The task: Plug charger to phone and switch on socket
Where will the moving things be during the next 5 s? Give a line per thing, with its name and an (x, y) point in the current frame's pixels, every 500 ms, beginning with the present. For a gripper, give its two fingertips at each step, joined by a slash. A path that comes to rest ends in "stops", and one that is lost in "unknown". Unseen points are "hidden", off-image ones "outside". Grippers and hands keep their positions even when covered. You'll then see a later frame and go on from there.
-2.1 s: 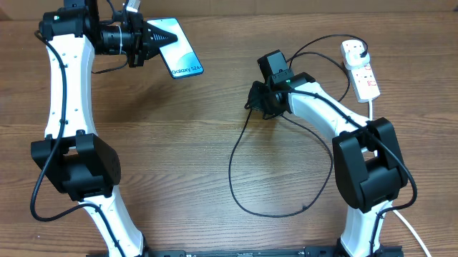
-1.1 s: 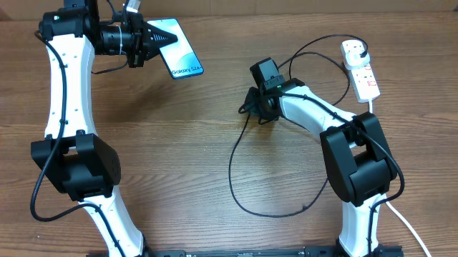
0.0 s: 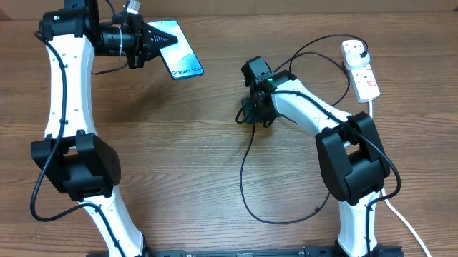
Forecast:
Galaxy S24+ phone: (177, 49) (177, 49) (177, 49) (177, 49) (177, 50) (177, 50) (177, 51) (177, 53) (177, 59) (185, 58) (189, 53)
black charger cable plug: (253, 117) (252, 115) (252, 113) (251, 114) (250, 117) (243, 122) (234, 123) (228, 120) (219, 128) (209, 116) (203, 104)
robot's left gripper: (175, 42)/(175, 42) (175, 42)/(175, 42) (175, 42)/(175, 42) (175, 43)/(175, 42) (175, 43)/(175, 43) (175, 43)/(175, 43) (175, 43)/(175, 43) (176, 45)/(176, 44) (179, 51)/(179, 51) (190, 46)/(190, 46) (191, 44)/(191, 44)
robot's right gripper: (255, 117)/(255, 117) (249, 115)/(254, 114) (248, 114)/(256, 114) (251, 113)/(251, 113) (251, 120)/(251, 120) (244, 124)/(244, 124) (239, 128)/(239, 128) (226, 123)/(227, 123) (220, 132)/(220, 132) (209, 117)/(209, 117) (203, 103)/(203, 103)

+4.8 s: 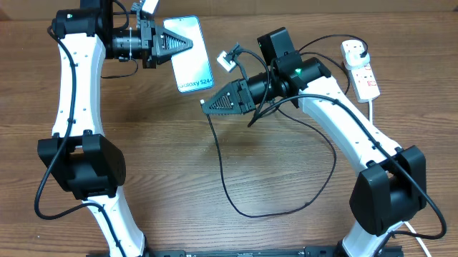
Galaxy S24+ phone: (189, 55) (189, 51) (188, 49) stops
black charger cable plug: (205, 108) (202, 100) (200, 96) (200, 96) (202, 94) stops
robot's left gripper: (191, 44)/(191, 44) (191, 41)/(191, 41) (191, 38)/(191, 38) stops
robot's right gripper: (205, 110)/(205, 110) (202, 102)/(202, 102) (201, 100)/(201, 100) (201, 99)/(201, 99) (203, 96)/(203, 96) stops

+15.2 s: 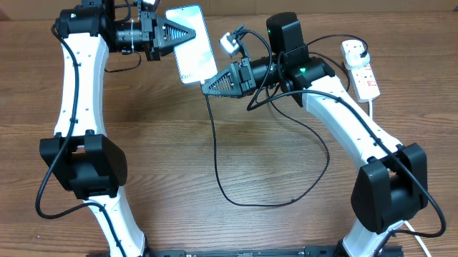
Galaxy S24+ phone: (191, 45) (192, 43) (195, 42) (196, 38) (198, 35) stops
black charger cable plug: (205, 87) (205, 86) (205, 87) (205, 83) (209, 79) (218, 71) (215, 74) stops
robot's left gripper: (195, 35)/(195, 35) (196, 33)/(196, 33) (197, 32)/(198, 32) (199, 29)/(199, 29) (200, 28)/(200, 28) (200, 27)/(200, 27) (200, 24)/(200, 24) stops
robot's right gripper: (205, 90)/(205, 90) (205, 90)/(205, 90) (205, 91)/(205, 91) (206, 86)/(206, 86) (210, 82)/(210, 82) (218, 75)/(218, 75) (215, 79)/(215, 79) (212, 83)/(212, 83) (210, 82)/(210, 82) (210, 82)/(210, 82) (213, 80)/(213, 80)

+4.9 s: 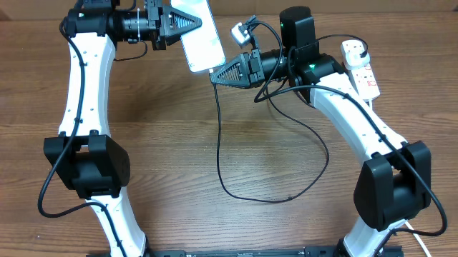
robot's left gripper: (200, 24)/(200, 23) (204, 25)/(204, 25) (204, 25)/(204, 25) (204, 27)/(204, 27) (203, 28)/(203, 28) (203, 32)/(203, 32) (203, 34)/(203, 34) (204, 37)/(204, 37) (208, 35)/(208, 35) (203, 34)/(203, 33) (203, 34)/(203, 34)
robot's right gripper: (213, 80)/(213, 80) (214, 80)/(214, 80) (214, 80)/(214, 80) (215, 79)/(215, 79) (215, 79)/(215, 79) (215, 78)/(215, 78) (215, 78)/(215, 78) (214, 76)/(215, 76) (215, 72)/(216, 74) (232, 69)/(232, 72) (218, 84)/(219, 85)

